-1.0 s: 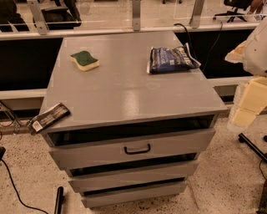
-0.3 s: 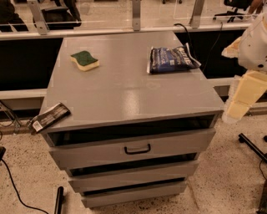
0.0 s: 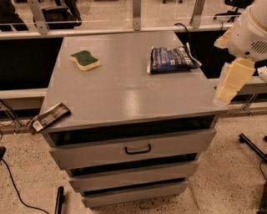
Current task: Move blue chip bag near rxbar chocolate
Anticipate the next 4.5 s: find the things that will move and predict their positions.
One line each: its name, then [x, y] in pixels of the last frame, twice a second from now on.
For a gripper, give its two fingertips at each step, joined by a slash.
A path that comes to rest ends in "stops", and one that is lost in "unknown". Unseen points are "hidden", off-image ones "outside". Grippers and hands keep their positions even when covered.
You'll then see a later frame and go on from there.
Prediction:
blue chip bag: [172, 59] [172, 59] [172, 59] [172, 59] [172, 60] [171, 60] [169, 61] [155, 60] [141, 60] [118, 64]
robot gripper with yellow fingers: [219, 104]/[215, 44] [205, 80]/[205, 29] [190, 69]/[194, 24] [177, 71]/[182, 33] [167, 73]/[174, 43] [162, 69]/[165, 52] [159, 66]/[162, 56] [148, 64]/[149, 53] [136, 61]/[136, 50] [113, 64]/[112, 53]

